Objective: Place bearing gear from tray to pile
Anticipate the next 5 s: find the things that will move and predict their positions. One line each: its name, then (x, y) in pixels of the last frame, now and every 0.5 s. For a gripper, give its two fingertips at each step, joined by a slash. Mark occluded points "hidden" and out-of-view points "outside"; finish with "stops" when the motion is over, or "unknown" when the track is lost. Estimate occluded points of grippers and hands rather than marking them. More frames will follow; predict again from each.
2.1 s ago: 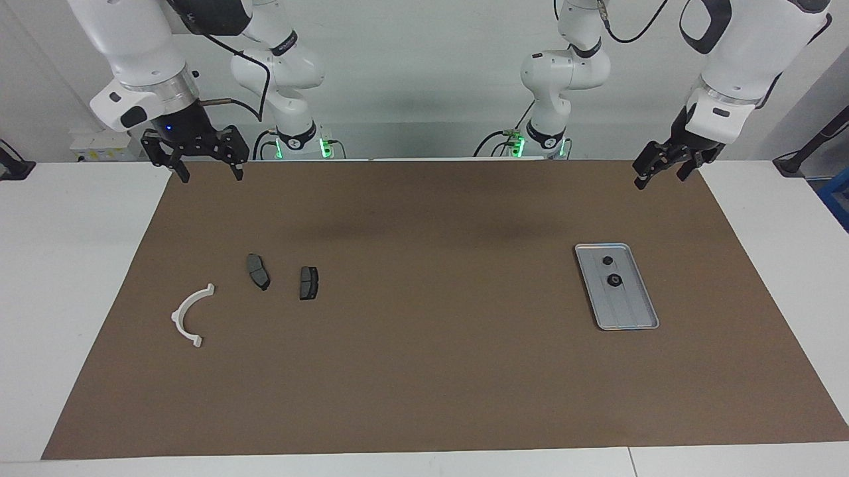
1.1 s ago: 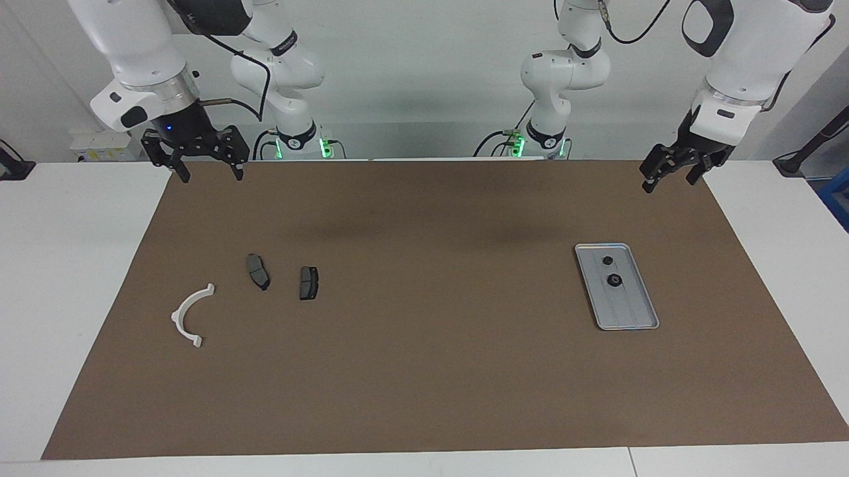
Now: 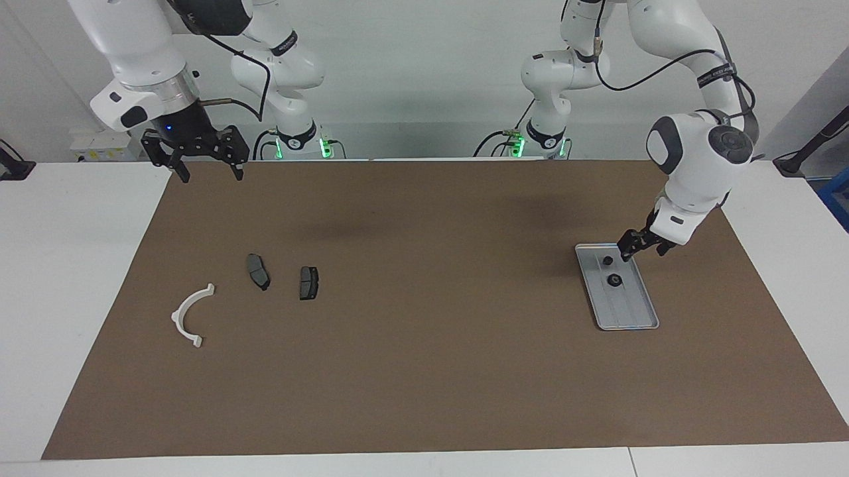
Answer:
larger black bearing gear: (614, 280) (614, 280) (614, 280) (614, 280) (614, 280) (601, 280) (541, 283) (459, 271) stops
robot's left gripper: (629, 258)/(662, 252) (624, 269)/(648, 264) (615, 281)/(638, 275) (609, 283)/(629, 279) (609, 284)/(627, 280) (610, 284)/(621, 281) (531, 289)/(541, 283) (458, 276)/(468, 269) (457, 282)/(467, 276) stops
robot's right gripper: (188, 178)/(238, 176) (189, 177)/(238, 175) (210, 208)/(258, 205) (246, 262)/(289, 259) (249, 273)/(291, 270) (249, 273)/(291, 270) (248, 273)/(290, 270) (248, 272)/(290, 270) (249, 272)/(291, 271) (267, 268)/(308, 269) (267, 268)/(308, 270)

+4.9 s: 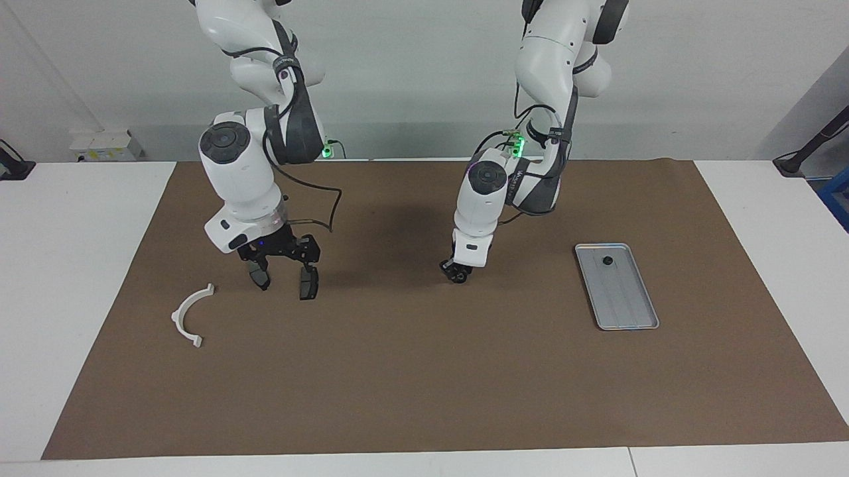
robot's left gripper: (455, 282)/(468, 274) (464, 277)/(492, 261) (562, 257)/(593, 247) (610, 259)/(631, 257) (606, 262)/(620, 260) (606, 262)/(619, 260) (605, 262)/(622, 259) (605, 264)/(618, 262) (608, 262)/(616, 260) (616, 252)/(624, 250) (607, 253)/(615, 250)
robot's right gripper: (267, 268)/(308, 270) (269, 268)/(310, 269) (320, 254)/(359, 260) (377, 253)/(415, 263) (419, 270)/(454, 284) (441, 277)/(476, 289) (449, 273)/(483, 284) (448, 276)/(481, 287) (452, 277)/(479, 286) (457, 280)/(473, 285) (458, 280)/(470, 284)

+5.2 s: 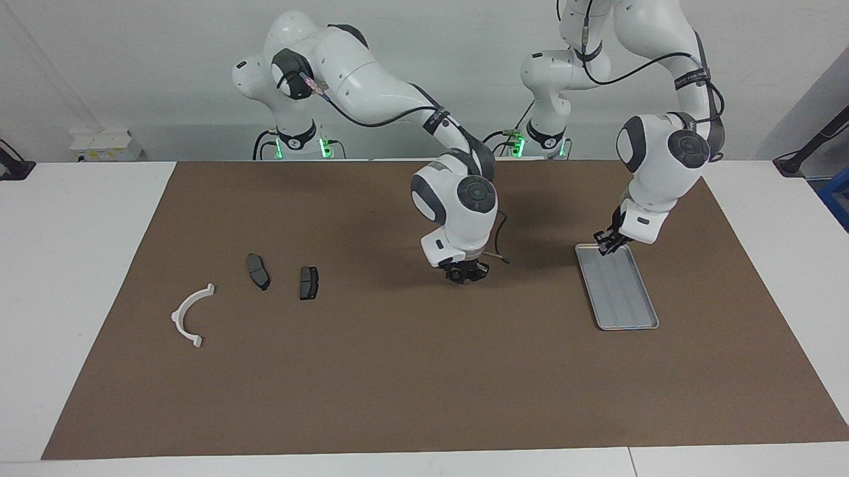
larger black bearing gear: (456, 274) (376, 248) (244, 292) (246, 332) (253, 343) stops
smaller black bearing gear: (604, 250) (541, 252) (449, 271) stops
robot's left gripper: (606, 253)/(614, 250) (544, 255)/(552, 251) (448, 275)/(455, 271) (449, 282)/(462, 274) (545, 256)/(575, 239) (632, 209)/(665, 196) (634, 209)/(667, 197) (635, 210)/(668, 198) (635, 208)/(668, 197) (625, 200)/(660, 190) (635, 187)/(671, 177)
robot's right gripper: (449, 277)/(461, 281) (368, 252)/(384, 255) (237, 297)/(254, 295) (240, 338)/(256, 337) (245, 348)/(261, 347) (243, 346)/(272, 343) (320, 292)/(361, 295) (427, 250)/(463, 261) (443, 262)/(477, 273) (436, 271)/(469, 282) (441, 275)/(462, 282)

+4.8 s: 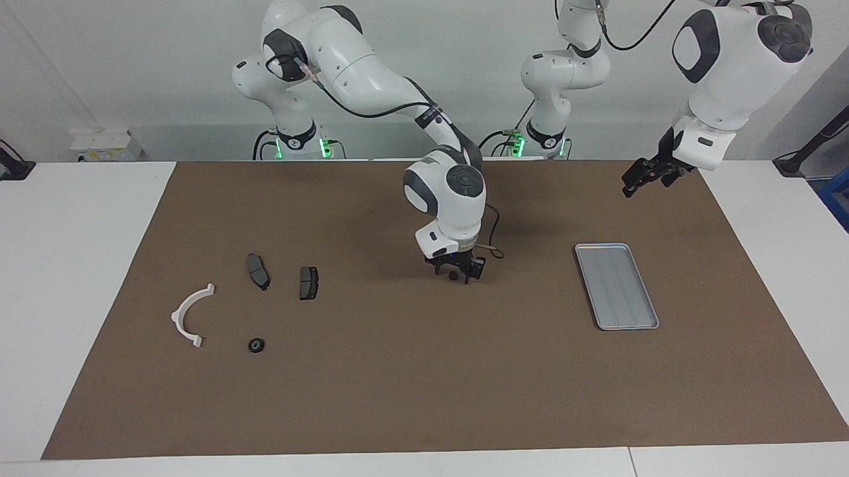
smaller black bearing gear: (452, 276) (452, 276) (452, 276) (367, 293) (303, 330) (304, 338) stops
robot's right gripper: (438, 273)/(467, 282) (445, 276)/(459, 281) (447, 277)/(456, 280) (365, 293)/(375, 295) (299, 335)/(309, 335) (301, 340)/(311, 340) (289, 339)/(320, 338) (271, 340)/(310, 339) (240, 316)/(284, 312) (205, 204)/(253, 202) (203, 172)/(250, 171)

